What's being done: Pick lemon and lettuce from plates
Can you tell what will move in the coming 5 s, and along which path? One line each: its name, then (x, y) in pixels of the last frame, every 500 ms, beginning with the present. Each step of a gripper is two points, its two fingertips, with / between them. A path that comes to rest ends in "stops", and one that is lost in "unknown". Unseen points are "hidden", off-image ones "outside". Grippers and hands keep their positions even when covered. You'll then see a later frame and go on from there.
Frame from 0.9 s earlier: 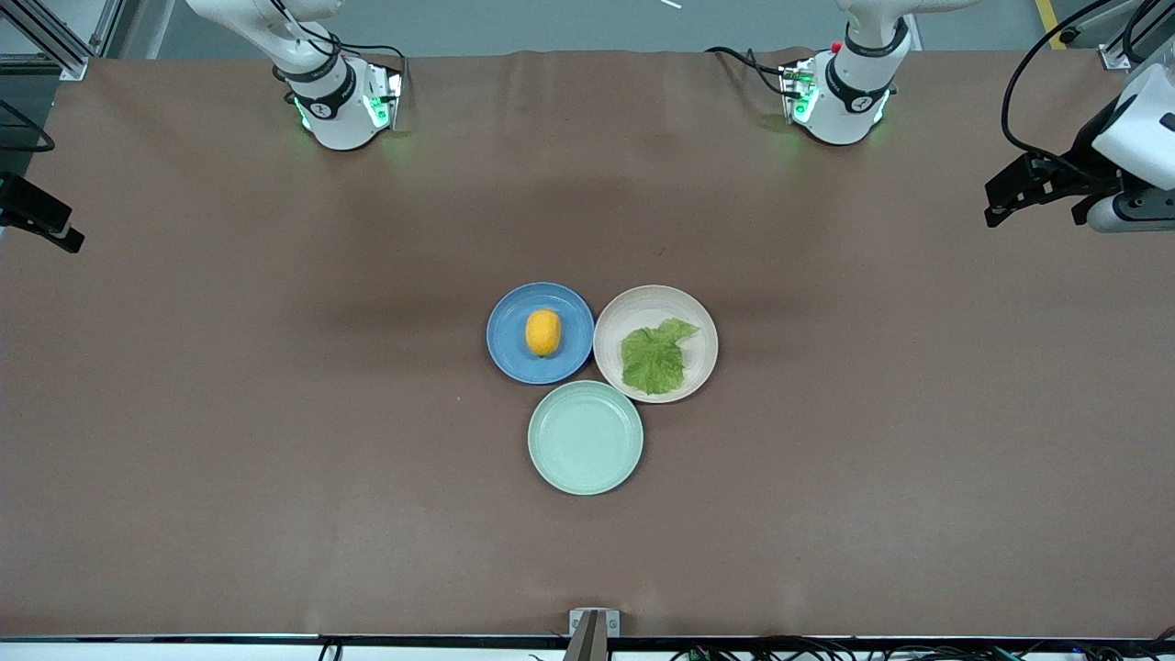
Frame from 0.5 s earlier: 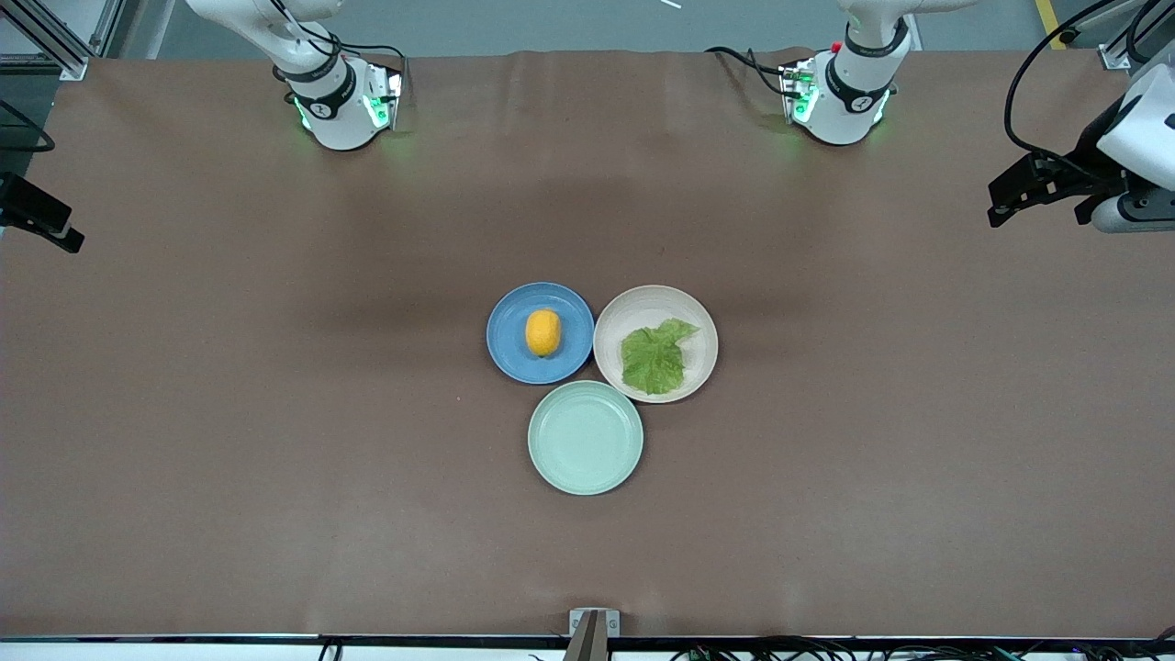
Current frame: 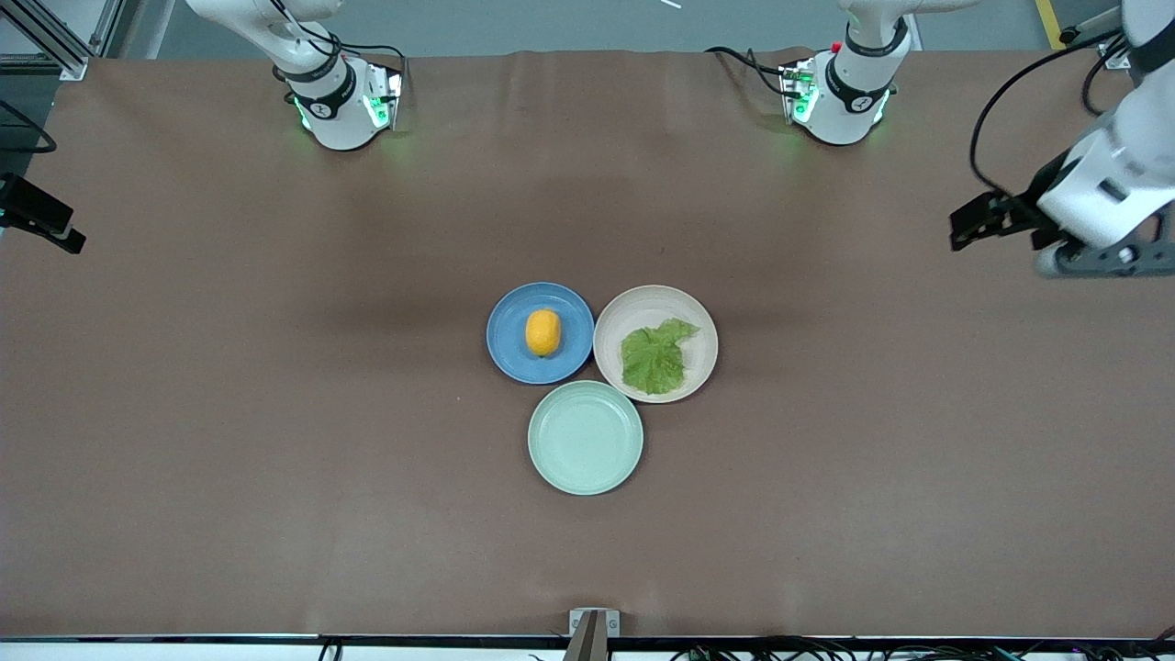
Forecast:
yellow lemon: (543, 332) (543, 332) (543, 332) (543, 332) (543, 332) (543, 332) (543, 332) (437, 329) (330, 326) (228, 324) (241, 334)
green lettuce leaf: (655, 356) (655, 356) (655, 356) (655, 356) (655, 356) (655, 358) (655, 362) (716, 375) (778, 389) (837, 403) (839, 413)
robot's left gripper: (954, 246)/(1027, 245) (830, 311)/(889, 292) (730, 346)/(769, 308) (676, 360)/(697, 320) (663, 363)/(677, 330) (662, 358)/(670, 340) (665, 359)/(665, 357) (717, 375)/(718, 373) (838, 393)/(840, 390) (849, 398)/(850, 397) (847, 413)/(861, 398)
robot's right gripper: outside/(79, 247) (66, 273)/(146, 273) (186, 298)/(259, 287) (392, 308)/(454, 304) (487, 316)/(539, 319) (512, 333)/(560, 336) (523, 331)/(565, 332) (529, 333)/(559, 334) (411, 298)/(449, 299) (205, 323)/(240, 320) (228, 329)/(259, 328)

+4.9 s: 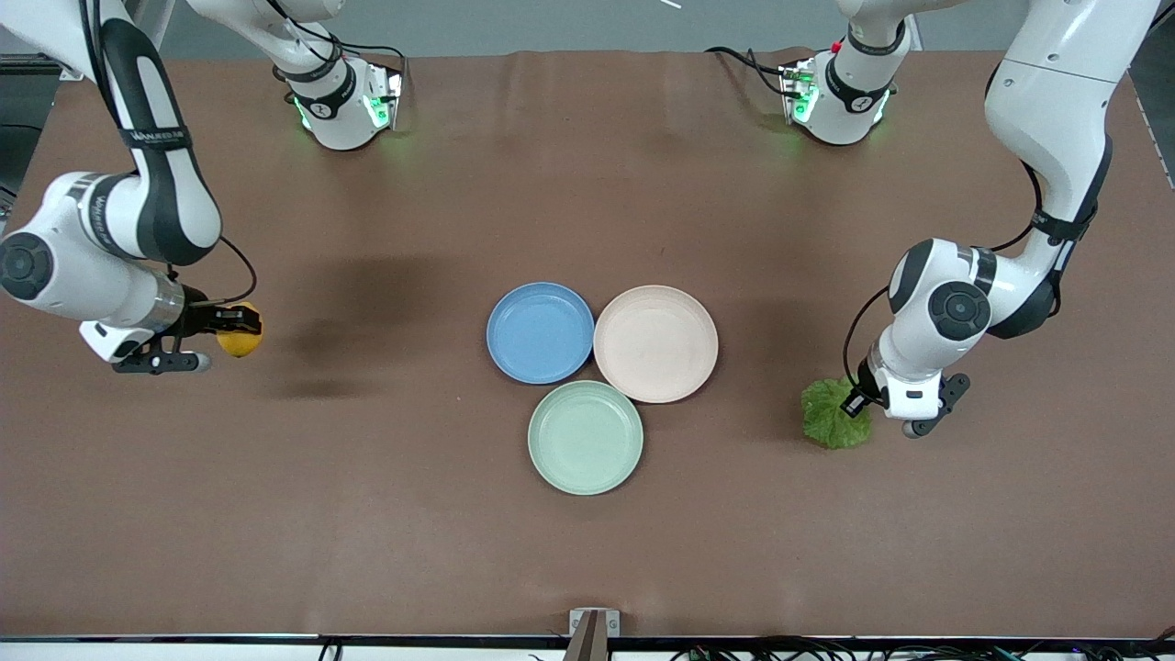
robot's left gripper: (848, 408)/(858, 398) (867, 423)/(908, 391) (921, 384)/(981, 354) (966, 312)/(1042, 290) (1025, 241)/(1105, 230) (1006, 212)/(1084, 206) (991, 215)/(1069, 212) stops
robot's right gripper: (224, 329)/(255, 328) (233, 339)/(263, 339) (243, 345)/(271, 345) (215, 339)/(262, 339) (137, 268)/(195, 268) (95, 254)/(164, 255) (17, 251)/(97, 254) (7, 260)/(89, 264) outside/(76, 261) stops

